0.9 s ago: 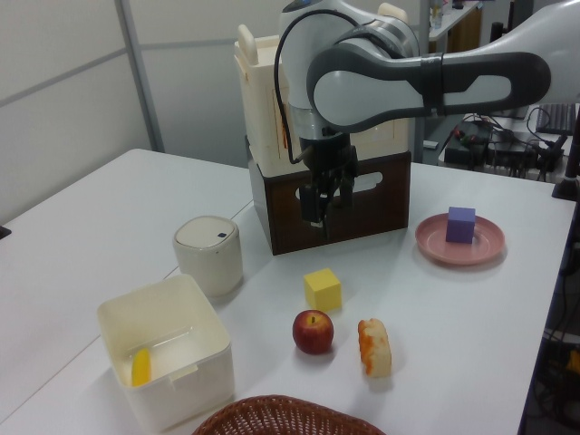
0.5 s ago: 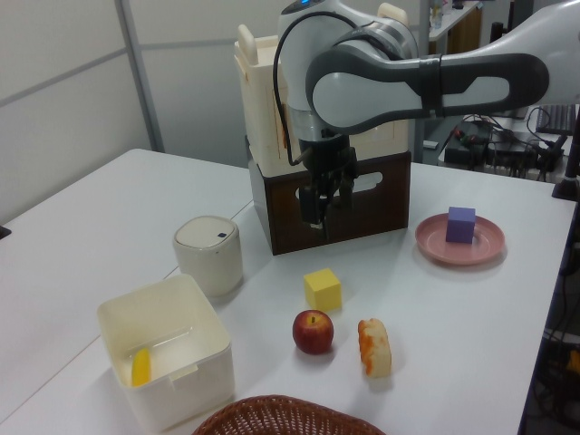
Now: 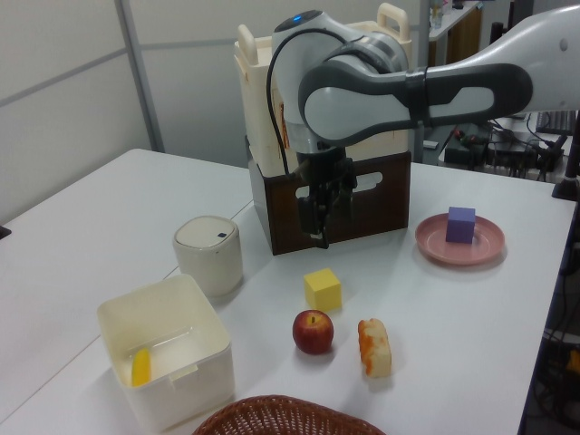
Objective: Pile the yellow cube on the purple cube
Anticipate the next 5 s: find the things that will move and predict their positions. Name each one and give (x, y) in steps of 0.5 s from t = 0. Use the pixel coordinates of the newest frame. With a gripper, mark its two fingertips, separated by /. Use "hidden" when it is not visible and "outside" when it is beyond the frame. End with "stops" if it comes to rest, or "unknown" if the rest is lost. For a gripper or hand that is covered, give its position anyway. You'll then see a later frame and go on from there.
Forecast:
yellow cube: (323, 290) (323, 290) (323, 290) (323, 290) (323, 290) (324, 286) (324, 285) (324, 285) (324, 285) (321, 285) (353, 238)
gripper: (346, 217)/(323, 246) (353, 217)/(325, 243) (354, 236)/(318, 253) (347, 269)/(309, 283) (339, 283)/(315, 292) (339, 263)/(325, 271) (376, 222)/(363, 232) (363, 237)/(334, 255) (339, 274)/(307, 293) (329, 287)/(309, 298) (357, 237)/(341, 250)

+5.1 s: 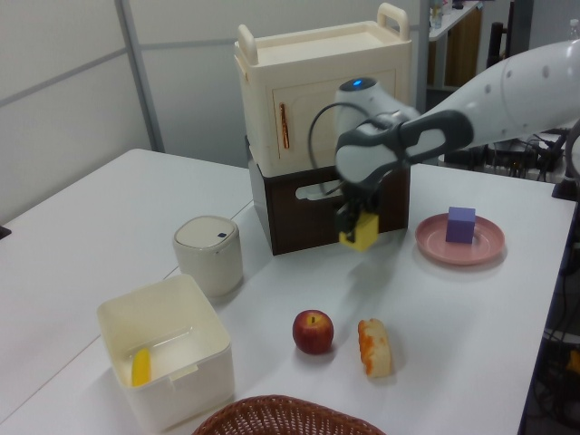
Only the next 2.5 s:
yellow cube: (359, 230) (410, 203) (448, 192) (463, 198) (464, 203) (464, 203)
gripper: (365, 230)/(350, 242) (417, 202)/(406, 214) (460, 190)/(451, 202) (472, 185)/(461, 200) (474, 179)/(459, 198) (435, 168)/(414, 186)

